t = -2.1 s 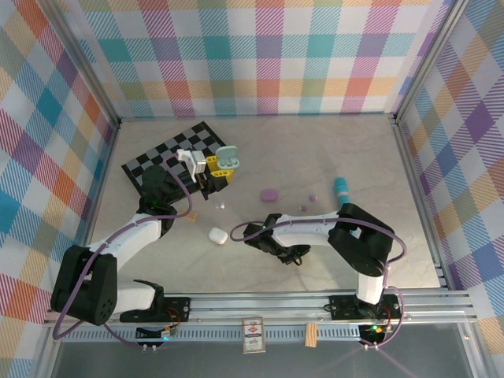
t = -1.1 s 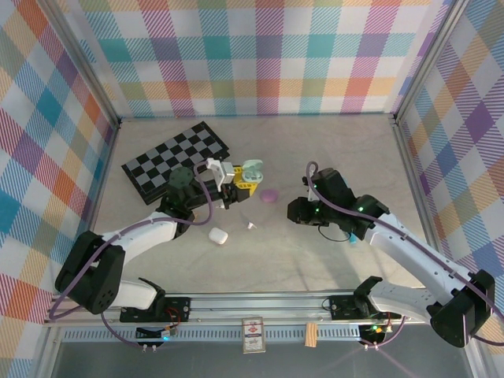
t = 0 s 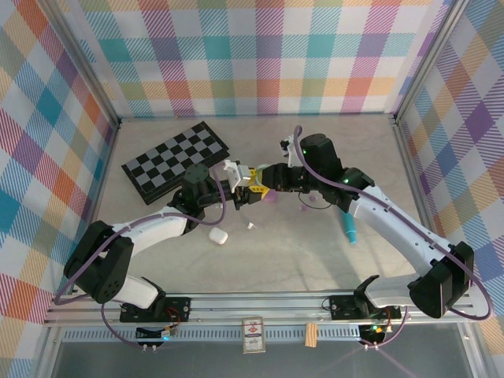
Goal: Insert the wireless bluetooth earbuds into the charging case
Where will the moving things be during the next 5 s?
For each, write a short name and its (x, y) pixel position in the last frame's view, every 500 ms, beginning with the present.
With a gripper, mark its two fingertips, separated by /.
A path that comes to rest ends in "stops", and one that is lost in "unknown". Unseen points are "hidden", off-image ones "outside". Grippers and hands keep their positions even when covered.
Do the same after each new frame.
mint green charging case: (265, 176) (265, 176) (266, 173) (264, 176) (262, 178) (263, 176) (264, 176) (265, 176) (268, 177) (279, 175) (287, 168)
robot's left gripper: (265, 178)/(269, 187) (265, 178)/(269, 187) (266, 176)/(269, 185) (264, 178)/(267, 188) (263, 177)/(266, 187) (263, 174)/(266, 183) (266, 174)/(269, 184) (266, 172)/(270, 182) (263, 165)/(272, 187) (233, 175)/(255, 192) (225, 179)/(249, 192)
robot's right gripper: (260, 178)/(263, 178) (257, 178)/(264, 179) (261, 177)/(272, 177) (268, 157)/(279, 156) (265, 168)/(277, 167) (275, 170)/(287, 176) (265, 165)/(267, 177) (261, 165)/(262, 173) (264, 171)/(265, 174) (278, 168)/(281, 171) (284, 163)/(288, 166)

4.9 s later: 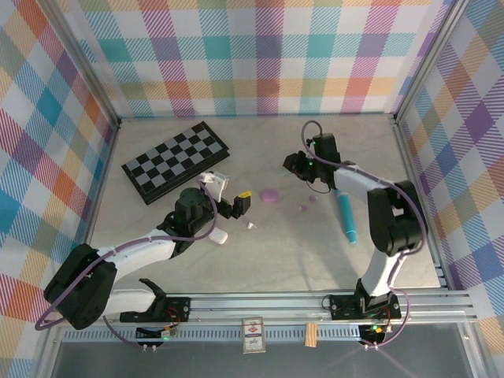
mint green charging case: (289, 169) (282, 165) stops
robot's left gripper: (225, 179)/(249, 192) (225, 181)/(248, 193) (227, 180)/(250, 192) (227, 180)/(250, 192) (228, 177)/(251, 191) (250, 171)/(263, 195) (264, 183)/(267, 204) (267, 194)/(268, 207) (268, 198)/(269, 208) (269, 194)/(269, 204) (265, 203)/(266, 214)
robot's right gripper: (284, 165)/(288, 168) (278, 161)/(283, 164) (279, 159)/(284, 162) (286, 157)/(301, 164) (292, 159)/(313, 163) (305, 174)/(327, 177) (311, 189)/(333, 192) (311, 190)/(334, 193) (310, 190)/(332, 194) (309, 193)/(330, 198) (308, 195)/(329, 200)

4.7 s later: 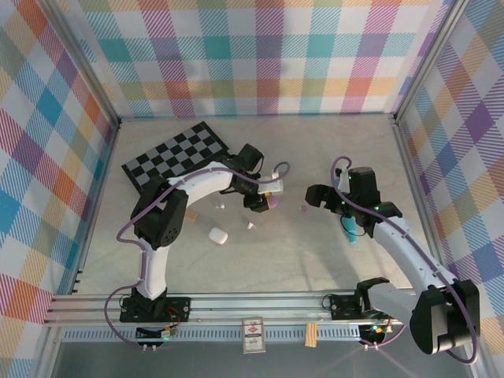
purple charging case: (270, 202) (268, 207) (267, 210) (269, 203) (270, 199) (272, 197) (273, 194) (273, 191) (269, 189) (266, 187) (265, 187)
robot's left gripper: (268, 198)/(268, 208) (265, 204)/(266, 216) (265, 208)/(266, 217) (268, 198)/(269, 208) (269, 195)/(271, 206) (270, 195)/(272, 206) (268, 194)/(270, 212) (260, 181)/(267, 204) (263, 177)/(267, 198) (263, 179)/(267, 199) (265, 182)/(267, 197)
robot's right gripper: (309, 194)/(329, 199) (308, 195)/(329, 201) (308, 196)/(327, 202) (298, 194)/(310, 203) (286, 195)/(293, 205) (273, 196)/(279, 205) (272, 197)/(274, 199) (278, 186)/(278, 189) (270, 187)/(269, 190) stops

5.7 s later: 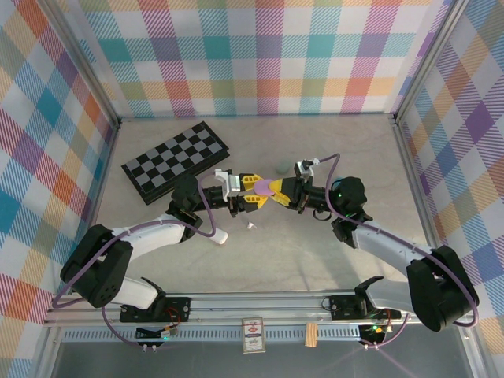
purple charging case: (265, 187) (263, 192) (262, 196) stops
robot's left gripper: (265, 184)/(267, 196) (265, 190)/(266, 201) (262, 196)/(263, 207) stops
robot's right gripper: (271, 187)/(270, 189) (278, 185)/(288, 177) (269, 214)/(275, 184) (265, 203)/(274, 176) (265, 195)/(276, 169) (264, 189)/(276, 163) (262, 212)/(266, 180) (262, 204)/(267, 181) (262, 197)/(267, 176) (263, 196)/(267, 176) (264, 191)/(265, 189)

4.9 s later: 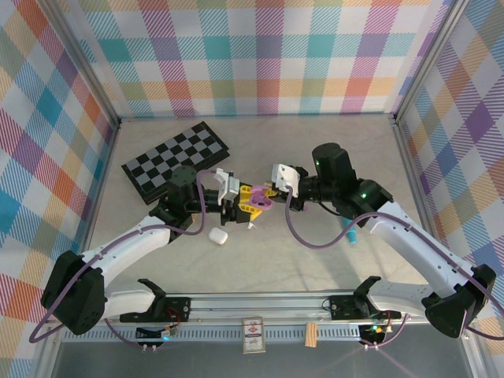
purple charging case: (261, 198) (262, 198) (261, 196) (261, 194) (260, 193) (259, 191) (257, 189) stops
robot's left gripper: (262, 199)/(261, 210) (262, 191)/(262, 212) (260, 188)/(262, 209) (261, 193)/(262, 207) (261, 194)/(262, 205) (261, 195)/(262, 205) (260, 193)/(261, 203) (256, 190)/(257, 200) stops
robot's right gripper: (264, 191)/(265, 188) (264, 189)/(265, 187) (264, 185)/(265, 183) (263, 185)/(264, 183) (263, 184)/(263, 182) (262, 187)/(265, 177) (272, 194)/(282, 165) (306, 175)/(325, 173) (306, 190)/(321, 190) (307, 195)/(318, 190) (310, 198)/(317, 193)

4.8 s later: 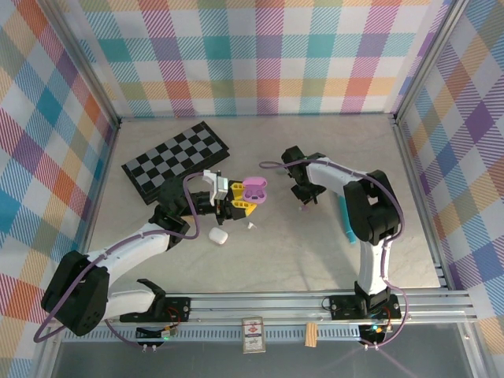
purple earbud: hidden hidden hidden hidden hidden hidden hidden (274, 196) (270, 193) (267, 190) (265, 190)
robot's right gripper: (309, 198)/(317, 191) (310, 198)/(317, 193) (312, 197)/(315, 194) (305, 195)/(310, 193) (302, 195)/(306, 195) (297, 191)/(301, 192) (286, 192)/(290, 192) (270, 187)/(273, 186) (267, 184)/(270, 183) stops

